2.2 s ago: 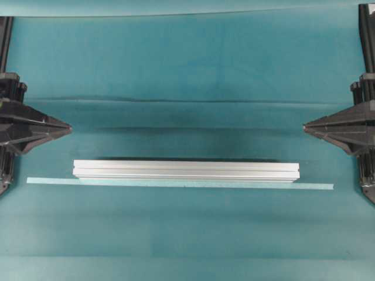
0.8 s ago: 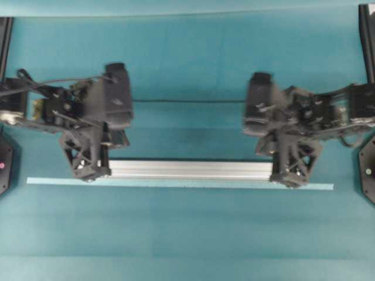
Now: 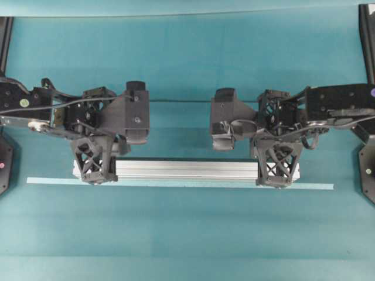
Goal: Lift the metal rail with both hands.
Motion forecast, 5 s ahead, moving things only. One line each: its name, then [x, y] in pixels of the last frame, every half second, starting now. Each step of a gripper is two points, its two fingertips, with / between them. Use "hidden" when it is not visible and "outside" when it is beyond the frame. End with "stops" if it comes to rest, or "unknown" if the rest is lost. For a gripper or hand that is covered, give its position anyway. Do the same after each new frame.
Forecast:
silver metal rail: [186, 171] [186, 171] [186, 171] [186, 171] [186, 171] [187, 171] [187, 170] [187, 169] [186, 167] [184, 157] [182, 143]
left gripper: [129, 146]/[130, 150] [129, 133]/[129, 172] [131, 139]/[131, 175] [134, 150]/[134, 183] [135, 153]/[136, 180] [138, 158]/[139, 180] [139, 162]/[139, 178] [140, 162]/[140, 177] [139, 159]/[138, 176] [132, 149]/[131, 167] [124, 133]/[123, 154]
right gripper: [250, 149]/[250, 153] [247, 134]/[246, 173] [243, 140]/[242, 176] [241, 149]/[240, 182] [239, 157]/[238, 184] [237, 161]/[237, 183] [238, 163]/[238, 179] [238, 163]/[238, 179] [237, 159]/[237, 176] [238, 148]/[239, 166] [242, 133]/[244, 154]

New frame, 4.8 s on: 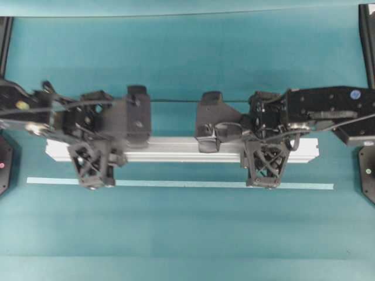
silver metal rail: [182, 150] [181, 134] [181, 119] [180, 106] [180, 103] [182, 120] [181, 138] [182, 151] [185, 161] [186, 167] [186, 168]
left gripper: [127, 140]/[127, 160] [119, 124]/[119, 147] [112, 109]/[112, 134] [109, 94]/[110, 123] [109, 91]/[111, 120] [119, 109]/[120, 134] [128, 128]/[128, 149] [133, 142]/[133, 161] [139, 153]/[138, 170] [142, 158]/[141, 175] [142, 160]/[142, 176]
right gripper: [240, 140]/[241, 160] [245, 125]/[247, 147] [251, 109]/[253, 134] [258, 95]/[258, 123] [259, 92]/[259, 121] [248, 109]/[249, 134] [238, 129]/[238, 150] [235, 143]/[234, 161] [234, 154]/[234, 171] [234, 160]/[234, 177] [235, 162]/[235, 178]

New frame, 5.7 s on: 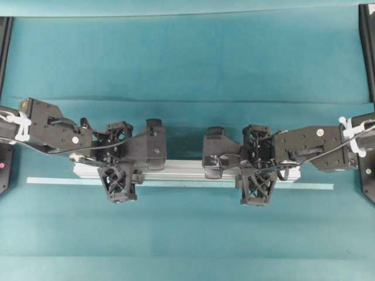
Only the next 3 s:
left gripper: [144, 162]/[144, 178] [143, 162]/[144, 179] [144, 158]/[145, 182] [145, 148]/[147, 183] [142, 139]/[143, 177] [132, 132]/[131, 168] [120, 121]/[118, 160]
right gripper: [236, 164]/[236, 180] [236, 164]/[236, 181] [238, 161]/[237, 185] [236, 152]/[235, 187] [232, 138]/[230, 176] [234, 123]/[230, 158] [243, 113]/[240, 150]

